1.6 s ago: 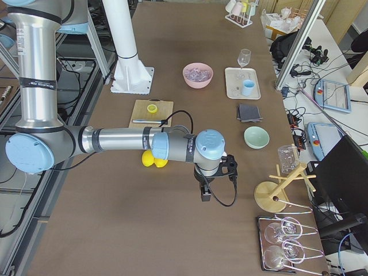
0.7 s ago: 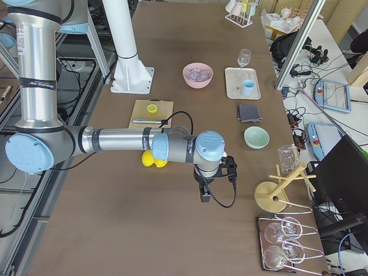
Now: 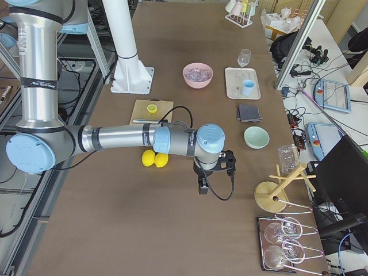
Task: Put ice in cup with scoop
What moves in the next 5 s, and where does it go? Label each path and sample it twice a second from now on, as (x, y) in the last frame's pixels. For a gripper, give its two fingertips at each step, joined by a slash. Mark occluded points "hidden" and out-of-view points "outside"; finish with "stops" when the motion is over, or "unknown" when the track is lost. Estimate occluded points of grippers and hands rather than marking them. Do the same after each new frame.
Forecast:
metal scoop: (210, 156) (210, 156) (210, 156) (210, 156) (210, 156) (210, 155) (210, 154) (211, 141) (211, 126) (211, 115) (210, 104)
robot's left gripper: outside/(203, 3) outside/(202, 3) (204, 5)/(203, 8) (206, 14)/(202, 17) (206, 29)/(199, 30) (203, 43)/(193, 42) (200, 49)/(189, 47) (199, 53)/(187, 52) (202, 58)/(191, 57) (207, 60)/(195, 61) (208, 64)/(197, 65)
robot's right gripper: (200, 169)/(201, 190) (197, 154)/(197, 173) (192, 149)/(190, 166) (192, 145)/(192, 161) (192, 150)/(193, 165) (191, 150)/(192, 164) (191, 154)/(191, 160) (190, 147)/(190, 151) (192, 128)/(193, 131) (199, 118)/(201, 120) (199, 116)/(203, 117)

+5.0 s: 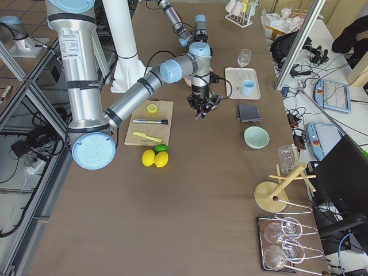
metal scoop: (210, 104) (208, 96) (205, 88) (203, 80) (201, 77) (200, 74) stops
robot's left gripper: (208, 64)/(197, 65) (207, 66)/(196, 67) (206, 68)/(194, 68) (203, 71)/(192, 71) (202, 73)/(190, 73) stops
robot's right gripper: (199, 116)/(203, 117) (198, 110)/(202, 110) (197, 104)/(201, 104) (197, 93)/(201, 93) (201, 84)/(205, 84) (199, 79)/(202, 79) (194, 79)/(198, 80) stops

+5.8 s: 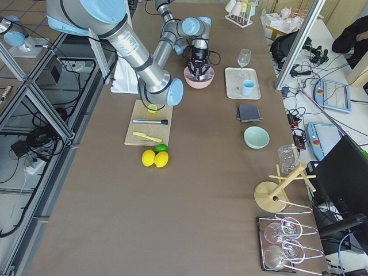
metal scoop: (200, 75) (200, 75) (201, 75) (201, 75) (201, 74) (201, 74) (201, 73) (201, 72) (202, 70) (203, 64) (208, 56)
robot's right gripper: (194, 82)/(198, 82) (194, 82)/(197, 83) (193, 83)/(196, 84) (191, 83)/(194, 84) (191, 82)/(194, 83) (190, 81)/(193, 82) (190, 81)/(193, 82) (191, 81)/(194, 82) (192, 81)/(195, 82) (192, 77)/(195, 78) (198, 69)/(201, 70)

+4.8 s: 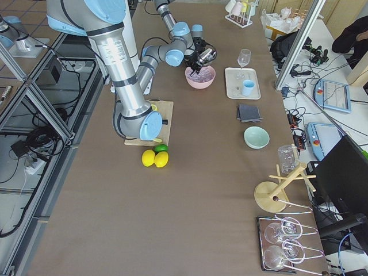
metal scoop: (205, 57) (212, 54) (219, 52) (225, 62) (230, 72) (235, 80) (235, 78) (236, 76) (240, 73) stops
robot's left gripper: (202, 75)/(190, 75) (203, 75)/(191, 74) (204, 72)/(192, 72) (204, 70)/(192, 70) (206, 64)/(194, 65) (213, 58)/(202, 59) (218, 52)/(208, 55) (225, 40)/(217, 46) (223, 28)/(217, 35) (213, 12)/(211, 17) (204, 2)/(204, 7)
robot's right gripper: (195, 72)/(198, 74) (205, 65)/(207, 66) (209, 69)/(211, 71) (219, 83)/(221, 85) (222, 83)/(224, 85) (221, 80)/(222, 82) (219, 77)/(221, 79) (223, 75)/(224, 77) (228, 70)/(230, 72) (228, 69)/(230, 70) (226, 67)/(228, 69)

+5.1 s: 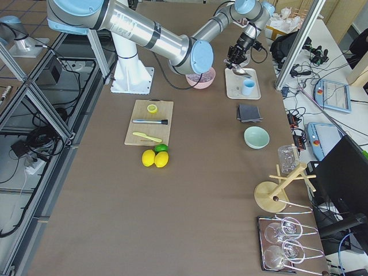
metal scoop: (240, 71) (237, 80) (234, 90) (223, 108) (215, 117) (207, 125) (201, 132) stops
robot's right gripper: (226, 67)/(228, 69) (227, 71)/(229, 73) (216, 88)/(217, 90) (203, 108)/(203, 110) (191, 118)/(191, 121) (183, 126)/(183, 128) (183, 131)/(183, 133) (183, 127)/(183, 133) (194, 115)/(191, 128) (207, 123)/(208, 138) (199, 159)/(202, 178)

